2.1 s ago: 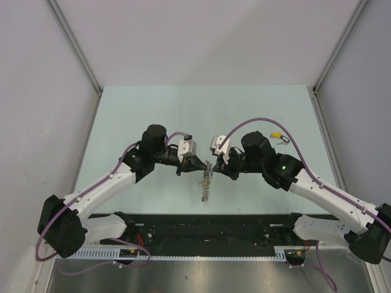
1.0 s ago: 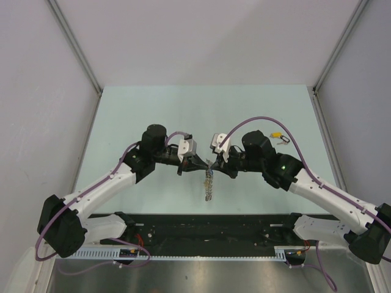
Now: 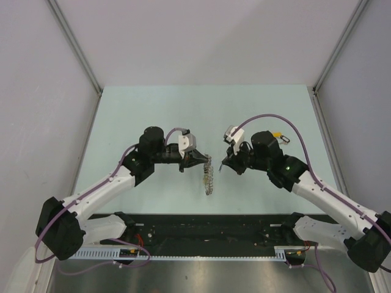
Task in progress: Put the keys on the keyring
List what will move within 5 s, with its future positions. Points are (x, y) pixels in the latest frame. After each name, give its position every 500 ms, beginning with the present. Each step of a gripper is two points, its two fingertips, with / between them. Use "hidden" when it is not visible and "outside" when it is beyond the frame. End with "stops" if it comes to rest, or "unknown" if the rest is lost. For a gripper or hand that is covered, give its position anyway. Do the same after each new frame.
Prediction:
large metal keyring disc with tagged keys: (208, 175) (196, 172) (186, 172) (183, 171) (180, 171) (182, 171) (180, 170) (181, 170) (181, 170) (181, 171) (191, 173)
key with blue tag: (221, 167) (226, 172) (221, 176) (217, 174) (216, 173) (215, 173) (215, 173) (215, 173) (215, 174) (214, 173) (216, 162)
robot's left gripper: (209, 160)/(209, 160) (194, 159)/(194, 159) (180, 156)/(180, 156) (177, 155)/(177, 155) (176, 155)/(176, 155) (176, 155)/(176, 155) (176, 155)/(176, 155) (176, 155)/(176, 155) (176, 155)/(176, 155) (177, 156)/(177, 156) (190, 158)/(190, 158)
robot's right gripper: (223, 161)/(223, 161) (226, 167)/(226, 167) (215, 167)/(215, 167) (210, 167)/(211, 166) (213, 164)/(217, 162) (213, 170)/(215, 167) (212, 169)/(213, 167) (211, 170)/(212, 168) (210, 169)/(211, 169) (211, 167)/(211, 167) (218, 157)/(218, 157)

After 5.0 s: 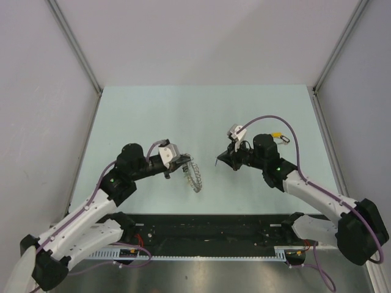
large metal keyring disc with tagged keys: (192, 173) (206, 173) (207, 179) (208, 179) (210, 188) stops
key with blue tag: (216, 162) (221, 160) (219, 173) (218, 175) (216, 175) stops
robot's left gripper: (190, 158)/(190, 158) (204, 157)/(204, 157) (207, 165)/(207, 165) (209, 167)/(209, 167) (210, 171)/(210, 171) stops
robot's right gripper: (218, 157)/(218, 157) (225, 155)/(225, 155) (222, 168)/(222, 168) (219, 171)/(219, 171) (217, 170)/(217, 170) (217, 172)/(217, 172) stops

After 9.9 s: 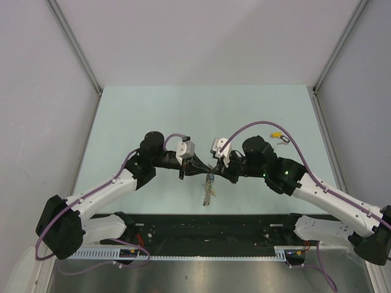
large metal keyring disc with tagged keys: (208, 186) (205, 189) (203, 187) (208, 179) (215, 168) (214, 169) (214, 172) (217, 170) stops
key with blue tag: (212, 176) (220, 179) (222, 181) (224, 180) stops
robot's left gripper: (211, 171)/(211, 171) (200, 175)/(200, 175) (190, 173)/(190, 173) (219, 144)/(219, 144) (211, 161)/(211, 161) (200, 174)/(200, 174) (199, 178)/(199, 178) (207, 174)/(207, 174) (208, 179)/(208, 179) (209, 178)/(210, 179) (210, 177)/(212, 179)
robot's right gripper: (212, 171)/(212, 171) (221, 172)/(221, 172) (222, 176)/(222, 176) (225, 173)/(225, 173) (229, 172)/(229, 172) (226, 175)/(226, 175) stops

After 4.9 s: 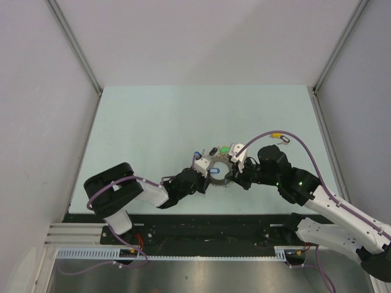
large metal keyring disc with tagged keys: (219, 171) (219, 171) (218, 173) (216, 176) (215, 176) stops
robot's left gripper: (211, 177)/(213, 179) (210, 179)/(213, 180) (207, 181)/(211, 182) (203, 182)/(207, 184) (201, 183)/(205, 185) (201, 183)/(204, 184) (201, 183)/(205, 184) (201, 186)/(205, 187) (202, 186)/(205, 187) (201, 186)/(204, 188) (199, 189)/(201, 190)

